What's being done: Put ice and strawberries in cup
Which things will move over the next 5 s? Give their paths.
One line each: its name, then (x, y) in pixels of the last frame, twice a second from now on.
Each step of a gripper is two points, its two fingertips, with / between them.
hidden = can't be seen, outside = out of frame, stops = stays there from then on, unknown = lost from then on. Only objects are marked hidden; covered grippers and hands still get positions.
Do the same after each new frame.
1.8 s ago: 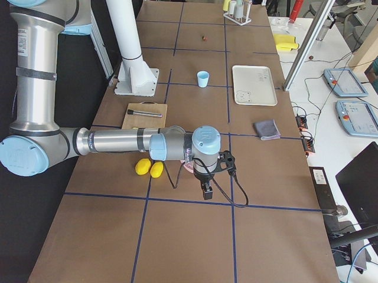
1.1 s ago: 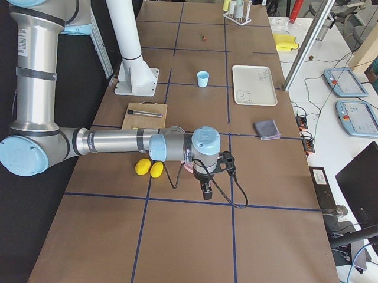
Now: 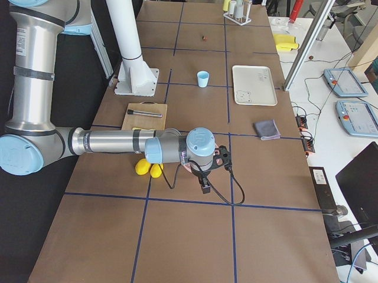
clear ice cube: hidden hidden hidden hidden (200, 157) (200, 157) (200, 157) (200, 157) (200, 157) (200, 147) (202, 122)
left gripper: (206, 193)/(206, 190) (207, 181)/(206, 179) (207, 173)/(205, 170) (205, 168)/(203, 164) (204, 162)/(201, 157) (204, 162)/(201, 157) (205, 162)/(202, 157) (203, 161)/(201, 156) (202, 159)/(200, 155) (201, 148)/(200, 145) (203, 123)/(201, 120)

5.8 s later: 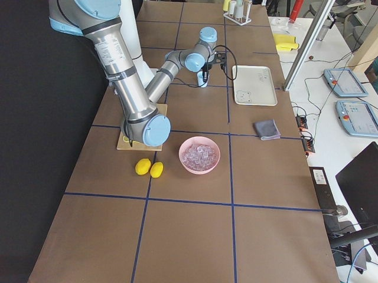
clear ice cube: (205, 81) (200, 75) hidden hidden hidden hidden hidden hidden hidden hidden hidden
left gripper: (205, 82)/(204, 80) (200, 76)/(200, 73) (201, 75)/(200, 73) (202, 76)/(202, 74) (204, 77)/(203, 74) (205, 96)/(203, 94) (206, 120)/(204, 118) (203, 136)/(200, 134) (199, 149)/(195, 146) (197, 156)/(193, 152) (198, 154)/(194, 151)

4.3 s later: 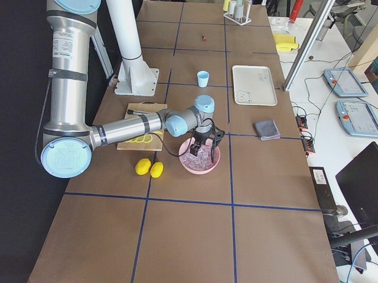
clear ice cube: (196, 152) (196, 152) (197, 149) (198, 140) (200, 131) (199, 111) (198, 88) (197, 68) (199, 69) hidden hidden
left gripper: (196, 156)/(192, 153) (197, 154)/(193, 151) (198, 150)/(195, 147) (200, 141)/(196, 138) (202, 132)/(198, 129) (202, 112)/(197, 109) (201, 89)/(196, 87) (200, 68)/(195, 67) (202, 70)/(197, 68) (202, 75)/(198, 73) (202, 81)/(199, 79)

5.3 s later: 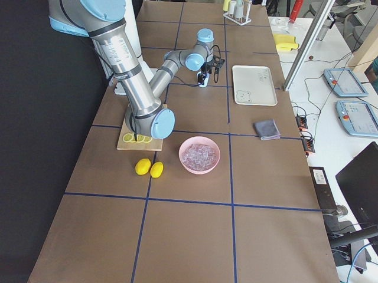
clear ice cube: (207, 157) (207, 157) (207, 157) (207, 157) (207, 157) (207, 157) (207, 157) (207, 157) (206, 151) (205, 125) (204, 99)
left gripper: (203, 84)/(199, 82) (207, 107)/(205, 105) (211, 130)/(210, 128) (211, 145)/(211, 142) (210, 153)/(210, 149) (209, 158)/(209, 154) (208, 159)/(208, 155) (207, 159)/(207, 155) (206, 152)/(206, 149) (205, 126)/(205, 123) (204, 99)/(204, 97)

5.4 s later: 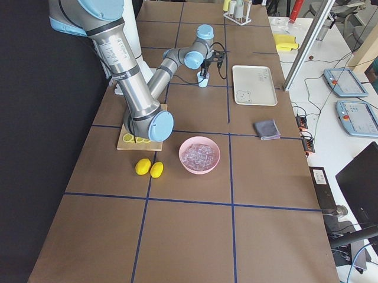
left gripper: (203, 78)/(203, 75) (201, 75)/(201, 73) (200, 75)/(200, 72) (203, 78)/(203, 76) (205, 81)/(205, 79) (204, 98)/(204, 96) (202, 117)/(202, 115) (201, 130)/(201, 127) stops

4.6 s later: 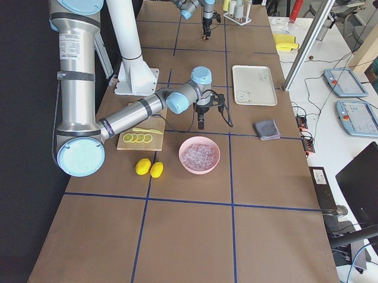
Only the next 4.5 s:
red strawberry: (204, 38) (204, 38) (206, 46) (207, 54) (209, 60) hidden hidden hidden hidden hidden
left gripper: (201, 129)/(201, 127) (201, 129)/(201, 127) (201, 132)/(201, 130) (201, 136)/(201, 134) (201, 139)/(201, 136) (201, 139)/(201, 137) (201, 139)/(201, 137) (205, 147)/(205, 144) (209, 156)/(209, 153) (211, 161)/(211, 158)
right gripper: (204, 38)/(208, 40) (204, 38)/(207, 39) (206, 45)/(209, 46) (207, 54)/(210, 55) (208, 61)/(211, 62) (207, 65)/(210, 66) (205, 70)/(209, 71) (206, 60)/(209, 61) (208, 48)/(210, 49) (209, 41)/(211, 42)

